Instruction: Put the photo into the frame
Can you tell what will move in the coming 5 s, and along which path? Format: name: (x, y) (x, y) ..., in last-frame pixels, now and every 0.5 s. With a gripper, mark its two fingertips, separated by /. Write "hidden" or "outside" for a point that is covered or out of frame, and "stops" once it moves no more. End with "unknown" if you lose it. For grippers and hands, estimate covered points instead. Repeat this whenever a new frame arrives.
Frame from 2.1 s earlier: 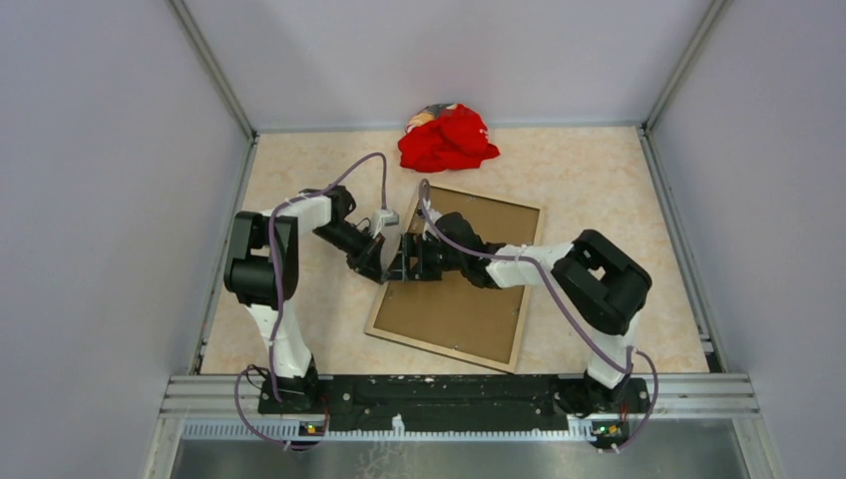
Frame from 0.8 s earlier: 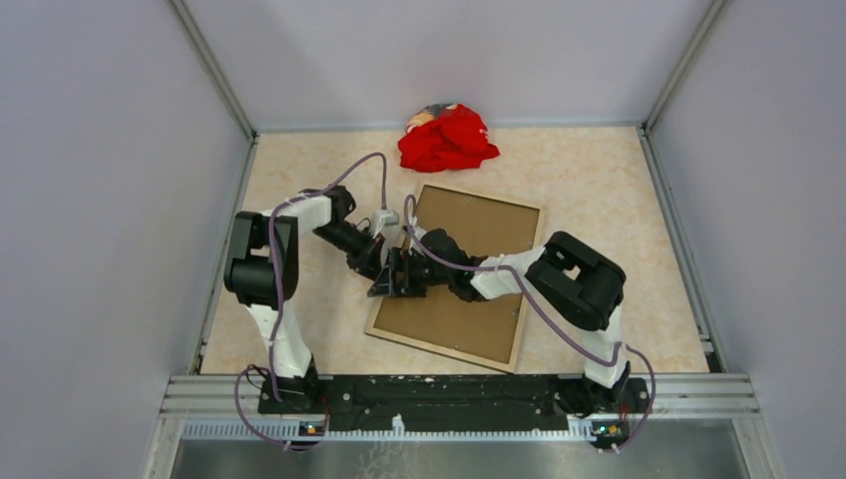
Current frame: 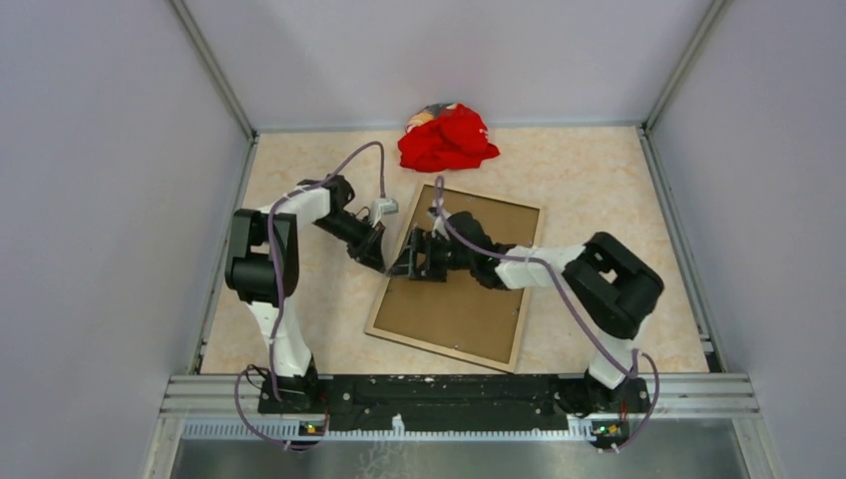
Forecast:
picture frame: (461, 271) (461, 271) (461, 271) (461, 271) (461, 271) (461, 271) (461, 271) (471, 274) (478, 277) stops
robot's left gripper: (384, 269)/(385, 270) (397, 235)/(399, 236) (400, 236)/(402, 237) (400, 236)/(401, 237) (400, 236)/(401, 237) (400, 237)/(401, 237) (397, 241)/(398, 242) (390, 274)/(391, 275) (400, 297)/(400, 300) (387, 206)/(389, 208) (407, 216)/(410, 217)
robot's right gripper: (388, 271)/(409, 275) (419, 221)/(440, 227) (407, 217)/(426, 224) (399, 221)/(416, 228) (396, 219)/(413, 226) (395, 217)/(411, 226) (408, 218)/(428, 229) (524, 208)/(552, 227) (520, 210)/(548, 228) (483, 183)/(508, 197) (457, 186)/(479, 200)

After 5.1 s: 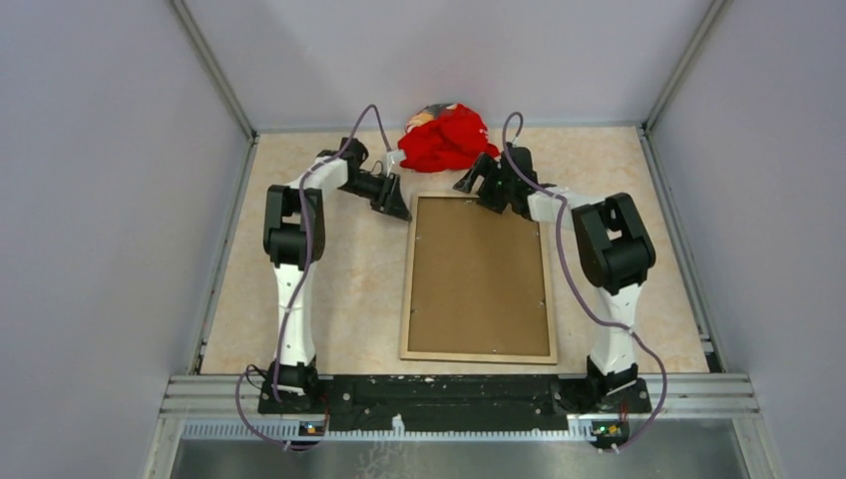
robot's right gripper: (455, 187)/(477, 201) (452, 185)/(472, 200) (452, 187)/(471, 202) (448, 187)/(467, 202) (448, 187)/(467, 202) (445, 185)/(464, 200) (452, 178)/(475, 190) (425, 195)/(451, 202) (432, 201)/(458, 207) (435, 198)/(461, 204) (437, 195)/(462, 202)

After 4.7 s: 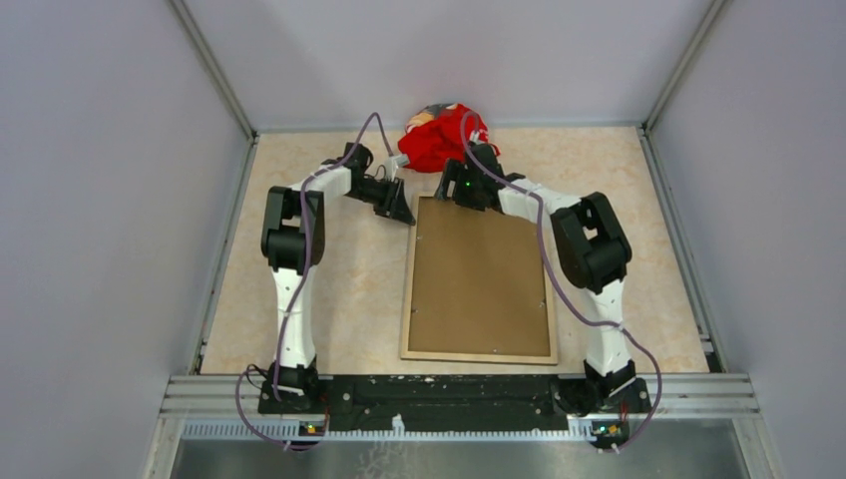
picture frame: (478, 277) (478, 277) (478, 277) (478, 277) (478, 277) (478, 277) (478, 277) (475, 275) (450, 261) (416, 235) (421, 216)
robot's left gripper: (412, 222)/(416, 223) (412, 222)/(416, 223) (412, 222)/(415, 223) (412, 222)/(415, 223) (369, 208)/(377, 209) (340, 222)/(351, 223) (339, 227)/(350, 229) (341, 229)/(350, 231) (342, 233)/(350, 235) (344, 221)/(351, 224) (369, 189)/(376, 194)
robot's right gripper: (437, 196)/(462, 203) (438, 194)/(462, 200) (441, 194)/(464, 199) (431, 193)/(455, 198) (398, 240)/(428, 234) (399, 272)/(423, 264) (405, 271)/(424, 265) (407, 267)/(413, 265) (383, 242)/(388, 241) (355, 201)/(360, 201) (391, 160)/(394, 162)

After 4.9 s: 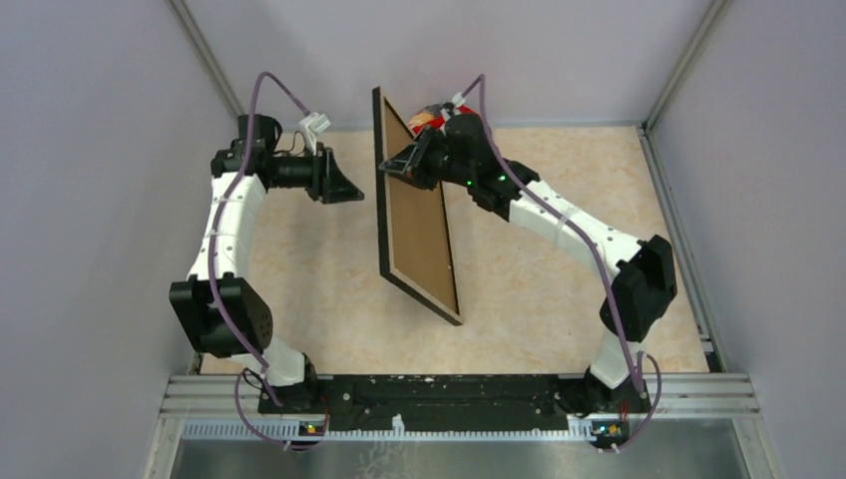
picture frame: (416, 217) (452, 213) (489, 220) (506, 226) (505, 237) (486, 260) (457, 261) stops
robot's left gripper: (358, 190)/(364, 195) (434, 179)/(440, 186) (473, 188)/(478, 196) (437, 192)/(444, 197) (430, 200)/(436, 205) (418, 203)/(423, 208) (399, 207)/(405, 211) (392, 210)/(403, 217) (366, 211)/(384, 219) (336, 229)/(358, 237) (335, 225)/(359, 236)
robot's right gripper: (382, 165)/(385, 168) (449, 158)/(453, 164) (499, 157)/(513, 172) (531, 189)/(546, 195) (550, 218)/(561, 222) (541, 258)/(551, 262) (516, 261)/(524, 264) (516, 263)/(526, 265) (515, 251)/(550, 256) (576, 234)/(614, 247) (593, 231)/(629, 248)

